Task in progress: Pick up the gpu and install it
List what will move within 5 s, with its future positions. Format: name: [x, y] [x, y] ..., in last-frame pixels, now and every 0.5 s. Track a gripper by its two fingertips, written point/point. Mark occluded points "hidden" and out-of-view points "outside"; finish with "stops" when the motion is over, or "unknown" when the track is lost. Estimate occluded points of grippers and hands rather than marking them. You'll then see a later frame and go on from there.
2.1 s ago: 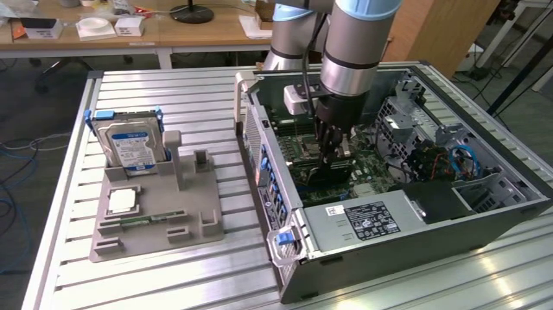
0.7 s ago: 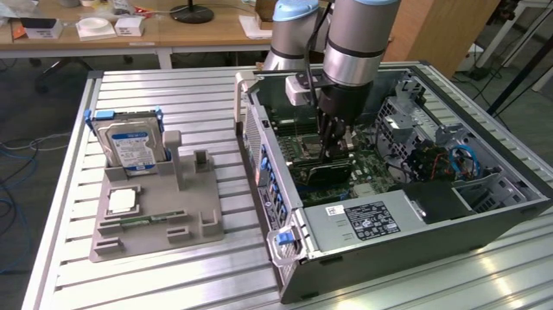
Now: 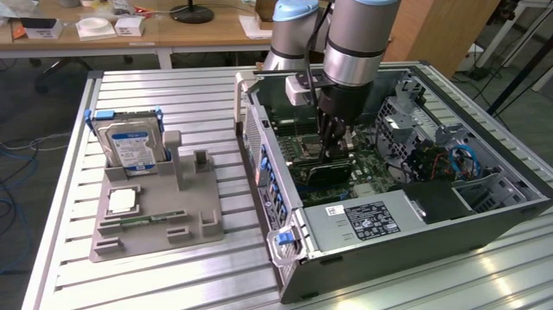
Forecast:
gripper: [325, 161]/[325, 161] [325, 161]/[325, 161] [325, 161]/[325, 161] [323, 160]/[323, 160] [323, 155]/[323, 155] [321, 153]/[321, 153] [314, 154]/[314, 154] [304, 156]/[304, 156] [293, 157]/[293, 158] [287, 159]/[287, 159] [284, 159]/[284, 160]

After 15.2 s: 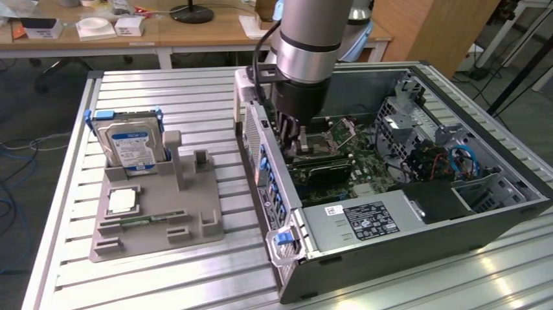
gripper: [285, 163]/[285, 163] [283, 162]/[283, 162] [281, 160]/[281, 160] [280, 159]/[280, 160] [281, 159]/[281, 159] [286, 159]/[286, 159] [290, 161]/[290, 161] [295, 163]/[295, 164] [300, 165]/[300, 166] [307, 165]/[307, 165] [315, 164]/[315, 164]

